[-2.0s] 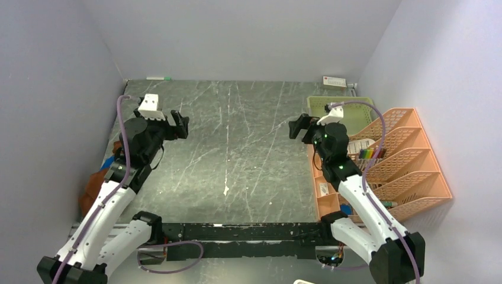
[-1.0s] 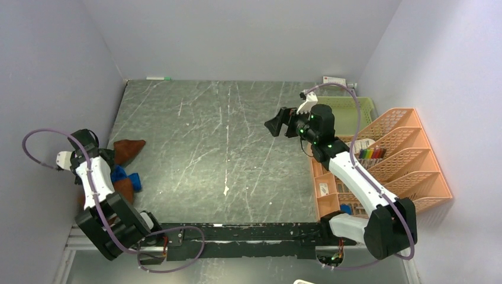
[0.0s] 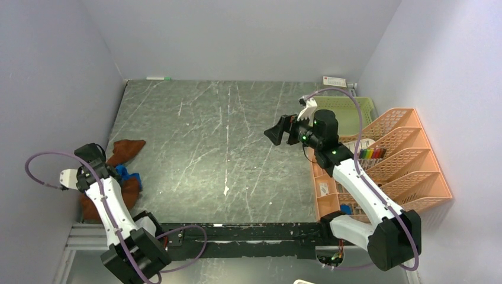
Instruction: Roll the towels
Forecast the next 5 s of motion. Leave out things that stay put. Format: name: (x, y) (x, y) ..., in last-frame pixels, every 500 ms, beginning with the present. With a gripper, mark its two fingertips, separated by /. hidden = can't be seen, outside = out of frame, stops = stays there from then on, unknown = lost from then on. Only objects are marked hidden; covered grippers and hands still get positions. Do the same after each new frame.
brown towel: (110, 181) (117, 169) (120, 167) (123, 170) (123, 171) (117, 174) (121, 163) (108, 135) (118, 129) (129, 124) (140, 126)
blue towel: (123, 174) (124, 159) (126, 157) (123, 153) (123, 153) (124, 158) (127, 155) (133, 135) (143, 130) (152, 126) (174, 121)
robot's left gripper: (113, 187)/(113, 187) (100, 155)/(100, 155) (109, 151)/(109, 151) (109, 153)/(112, 147) (113, 163)/(120, 146) (129, 179)/(130, 174) (107, 149)/(107, 149) (103, 104)/(103, 104) (102, 82)/(102, 82) (121, 85)/(121, 85) (121, 91)/(123, 90)
robot's right gripper: (265, 132)/(282, 128) (264, 133)/(281, 129) (263, 133)/(280, 130) (263, 134)/(279, 131) (262, 135)/(279, 132) (262, 135)/(279, 132) (261, 137)/(277, 133) (234, 153)/(252, 140) (187, 141)/(199, 123) (155, 133)/(157, 118) (196, 120)/(196, 119)

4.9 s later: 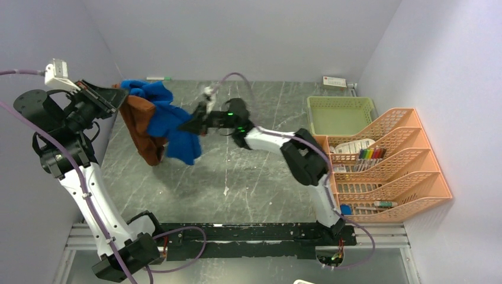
brown towel: (141, 126) (132, 126) (92, 94) (131, 77) (204, 93) (207, 118) stops
blue towel: (167, 121) (223, 124) (176, 157) (151, 177) (151, 182) (150, 181) (144, 176) (138, 163) (135, 147) (134, 157) (130, 158)
robot's left gripper: (124, 89)/(125, 89) (106, 83)/(106, 83) (24, 8)/(24, 8) (117, 11)/(117, 11) (208, 75)/(216, 65) (159, 143)/(175, 129) (159, 171)/(167, 163) (128, 133)/(128, 133) (99, 133)/(105, 128) (125, 125)/(145, 112) (193, 150)/(209, 143)
robot's right gripper: (177, 127)/(177, 127) (221, 104)/(222, 104) (145, 141)/(146, 139) (221, 124)/(234, 115) (260, 114)/(282, 106) (254, 122)/(275, 115) (258, 123)/(278, 115) (255, 127)/(275, 118) (212, 123)/(230, 110) (215, 114)/(231, 104) (228, 112)/(230, 111)

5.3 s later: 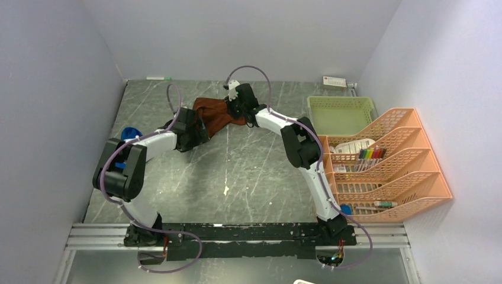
brown towel: (211, 117) (221, 125) (232, 134) (240, 140) (240, 140) (240, 140) stops
robot's left gripper: (192, 147)/(208, 140) (200, 136)/(200, 136) (174, 87)/(174, 87) (193, 140)/(207, 138) (203, 122)/(215, 121) (205, 122)/(214, 121) (201, 120)/(210, 119) (199, 120)/(207, 119) (196, 120)/(205, 119) (193, 121)/(202, 119) (191, 119)/(199, 117)
robot's right gripper: (229, 112)/(230, 111) (230, 114)/(231, 112) (242, 126)/(261, 118) (242, 133)/(262, 124) (221, 158)/(234, 145) (208, 159)/(211, 156) (212, 159)/(219, 153) (211, 152)/(218, 146) (218, 154)/(221, 152) (217, 157)/(218, 157) (206, 145)/(222, 131)

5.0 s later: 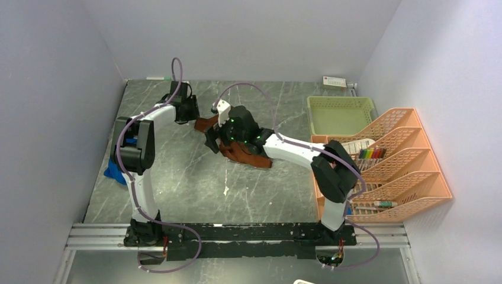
brown towel: (237, 137) (237, 137) (230, 129) (222, 120) (216, 129) (252, 145) (268, 153) (268, 153) (268, 153) (268, 153) (268, 148)
robot's left gripper: (191, 119)/(199, 117) (190, 120)/(199, 118) (187, 121)/(196, 119) (147, 125)/(153, 120) (126, 111)/(134, 105) (173, 123)/(182, 120) (238, 164)/(254, 172) (262, 169)/(275, 178) (259, 181)/(272, 189) (261, 190)/(269, 196) (256, 186)/(256, 186)
robot's right gripper: (205, 144)/(221, 129) (219, 162)/(228, 152) (221, 149)/(221, 149) (178, 91)/(178, 90) (255, 78)/(255, 78) (258, 119)/(258, 119) (266, 98)/(267, 98) (273, 100)/(274, 99) (274, 103)/(274, 103) (275, 102)/(275, 101) (279, 99)/(280, 99)

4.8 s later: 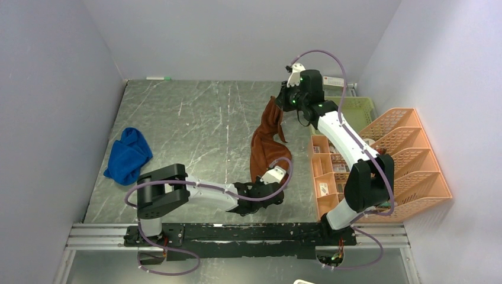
brown towel: (268, 153) (263, 141) (243, 130) (242, 140) (242, 149) (247, 149) (253, 148) (256, 148) (245, 146) (227, 142) (237, 160)
robot's left gripper: (265, 192)/(265, 192) (203, 133)/(203, 133) (158, 122)/(158, 122) (163, 109)/(163, 109) (170, 119)/(178, 117) (183, 134)/(199, 132) (203, 182)/(217, 180) (213, 186)/(214, 186) (198, 142)/(198, 142) (113, 112)/(113, 112) (158, 126)/(158, 126)
robot's right gripper: (275, 101)/(276, 101) (296, 91)/(297, 91) (309, 87)/(310, 87) (306, 81)/(307, 80) (299, 76)/(299, 76) (287, 111)/(288, 111) (288, 108)/(288, 108) (288, 109)/(288, 109) (290, 100)/(291, 100) (312, 107)/(312, 106) (296, 110)/(297, 110)

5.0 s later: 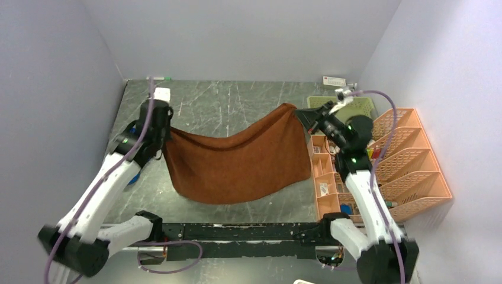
brown towel: (239, 162) (226, 142) (219, 126) (220, 132) (220, 138) (220, 142) (220, 144) (220, 145) (220, 145) (220, 144) (220, 141)
robot's left gripper: (160, 126)/(160, 126) (156, 114)/(156, 114) (145, 92)/(145, 92) (120, 91)/(120, 91) (125, 107)/(125, 107) (149, 100)/(167, 100) (143, 73)/(164, 74) (170, 118)/(182, 112) (168, 117)/(180, 111) (159, 117)/(172, 109) (157, 109)/(169, 102)
robot's right gripper: (295, 110)/(296, 110) (281, 102)/(282, 102) (282, 87)/(282, 87) (302, 86)/(302, 86) (305, 99)/(305, 99) (275, 92)/(287, 97) (260, 75)/(278, 73) (254, 112)/(270, 114) (255, 115)/(270, 118) (256, 106)/(271, 111) (259, 98)/(273, 103)

